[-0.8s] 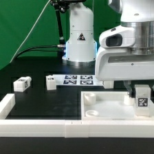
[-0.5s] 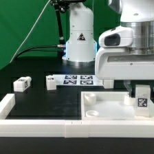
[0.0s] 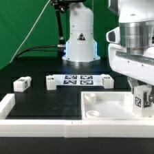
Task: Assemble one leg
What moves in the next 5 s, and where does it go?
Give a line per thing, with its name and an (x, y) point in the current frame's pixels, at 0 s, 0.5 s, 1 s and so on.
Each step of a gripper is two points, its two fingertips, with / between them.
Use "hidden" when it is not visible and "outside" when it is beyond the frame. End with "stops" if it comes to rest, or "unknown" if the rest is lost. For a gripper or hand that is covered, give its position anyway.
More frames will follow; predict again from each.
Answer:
gripper: (139, 96)/(148, 100) (141, 96)/(145, 101) (136, 93)/(151, 103) (132, 97)/outside (128, 99)/outside (131, 99)/(152, 97) (135, 99)/(148, 98) (137, 97)/(149, 100) (141, 96)/(148, 101) (145, 96)/(144, 101) (144, 96)/(142, 101)

